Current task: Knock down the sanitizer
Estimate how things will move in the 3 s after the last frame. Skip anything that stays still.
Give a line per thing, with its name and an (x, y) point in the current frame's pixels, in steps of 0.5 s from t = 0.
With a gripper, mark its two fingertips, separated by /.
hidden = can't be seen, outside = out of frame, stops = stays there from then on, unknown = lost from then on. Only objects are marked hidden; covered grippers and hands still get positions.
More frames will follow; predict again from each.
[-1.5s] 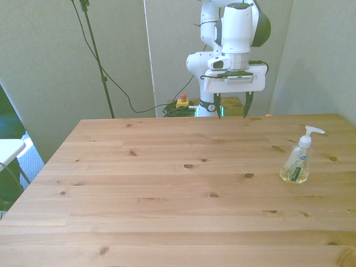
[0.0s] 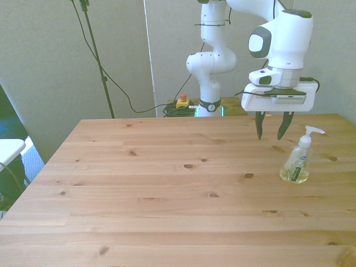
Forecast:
clear sanitizer pump bottle: (298, 161) (298, 161) (300, 163) (303, 166) (323, 209) (326, 213) (326, 213)
robot gripper: (260, 140)/(279, 140) (271, 147)/(280, 147) (283, 157)/(286, 157) (294, 167)/(295, 167) (301, 181)/(303, 181) (307, 191)/(309, 191) (310, 195)/(313, 195)

